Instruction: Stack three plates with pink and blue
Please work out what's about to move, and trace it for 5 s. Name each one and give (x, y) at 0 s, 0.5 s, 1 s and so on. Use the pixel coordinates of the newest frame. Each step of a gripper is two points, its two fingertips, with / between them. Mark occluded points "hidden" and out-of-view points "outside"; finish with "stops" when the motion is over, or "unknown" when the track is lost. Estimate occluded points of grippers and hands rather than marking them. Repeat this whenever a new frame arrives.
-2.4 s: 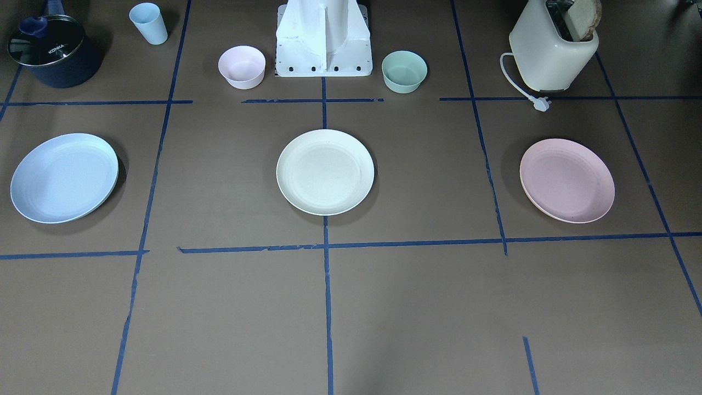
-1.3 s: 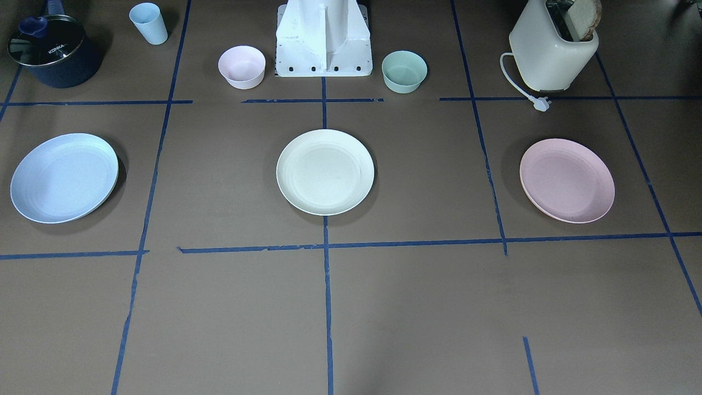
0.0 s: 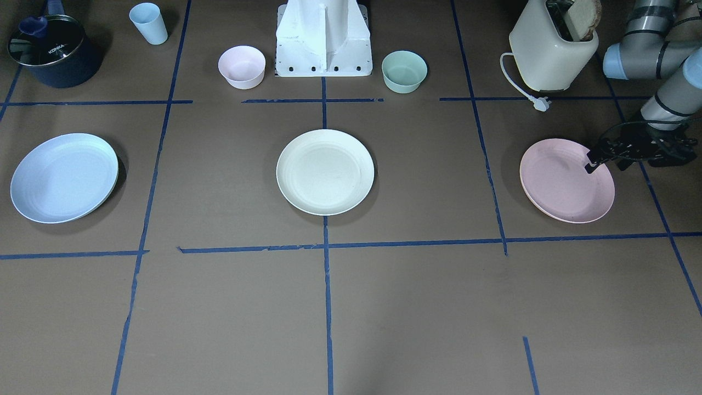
pink plate: (567, 180) (556, 175) (545, 169) (519, 179) (462, 183) (362, 171) (331, 169) (326, 171) stops
right gripper: (588, 169)/(620, 169) (585, 166)/(604, 167) (582, 162)/(589, 164) (560, 168)/(564, 170) (505, 169)/(509, 171) (406, 156)/(409, 159) (397, 151)/(409, 153) (423, 149)/(448, 149) outside outside outside

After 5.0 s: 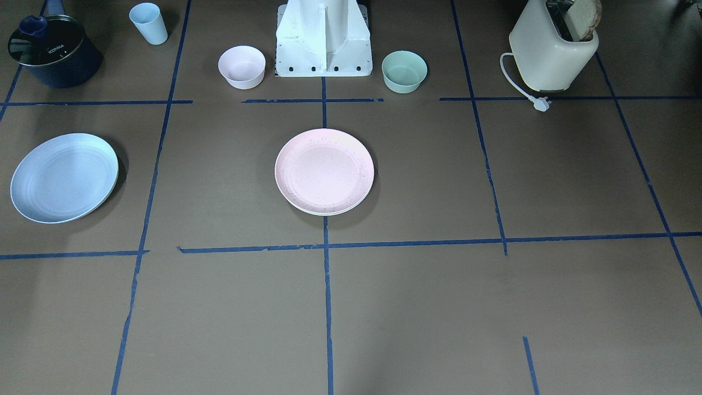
light blue plate: (64, 178) (64, 178) (64, 178) (64, 178) (78, 174) (92, 170) (156, 169) (238, 169) (320, 169) stops
left gripper: outside outside outside (34, 173)/(4, 178) (41, 171)/(22, 174) (47, 168)/(41, 171) (109, 165)/(105, 169) (191, 163)/(187, 167) (274, 161)/(270, 165) (279, 163)/(258, 166) (280, 165)/(241, 167)

